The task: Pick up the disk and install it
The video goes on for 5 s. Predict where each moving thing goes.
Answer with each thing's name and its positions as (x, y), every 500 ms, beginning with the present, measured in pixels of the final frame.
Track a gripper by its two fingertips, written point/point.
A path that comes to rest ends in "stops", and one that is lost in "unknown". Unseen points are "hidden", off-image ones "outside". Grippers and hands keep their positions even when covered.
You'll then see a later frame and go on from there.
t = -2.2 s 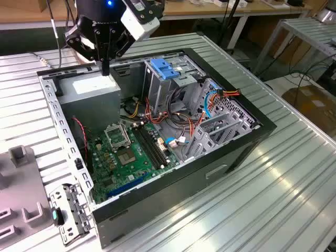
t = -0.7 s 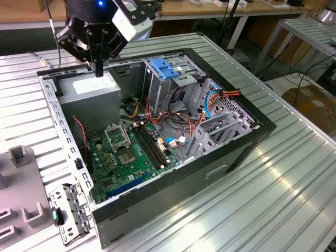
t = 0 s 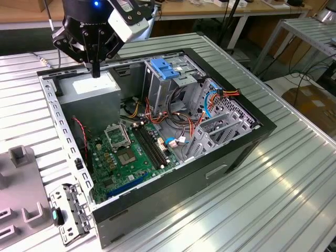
gripper: (98, 78)/(98, 78) (96, 79)/(96, 79) (95, 79)/(94, 79) (93, 80)/(93, 80) (91, 80)/(91, 80) (89, 81)/(89, 81) (88, 81)/(87, 81) (85, 82)/(85, 82) (80, 83)/(79, 83) (76, 84)/(76, 84) (74, 84)/(74, 84)

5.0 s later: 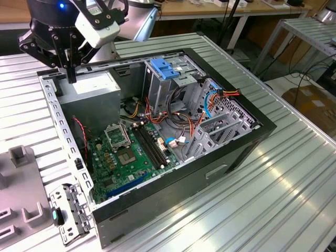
gripper: (74, 84)/(74, 84) (73, 85)/(72, 85) (70, 85)/(70, 85) (68, 86)/(68, 86) (66, 86)/(65, 87) (62, 87)/(62, 87) (60, 88)/(60, 88) (57, 89)/(57, 89) (54, 90)/(54, 90) (52, 90)/(51, 90) (50, 91)/(49, 91)

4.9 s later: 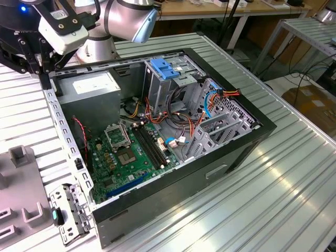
gripper: (50, 91)/(50, 91) (48, 91)/(48, 91) (46, 92)/(46, 92) (44, 92)/(44, 92) (42, 93)/(41, 93) (37, 93)/(37, 93) (29, 94)/(28, 94) (20, 94)/(20, 94) (13, 94)/(13, 94) (5, 96)/(5, 96) outside

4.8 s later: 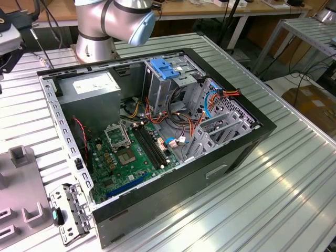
gripper: (1, 97)/(0, 97) outside outside outside outside outside outside outside outside outside outside

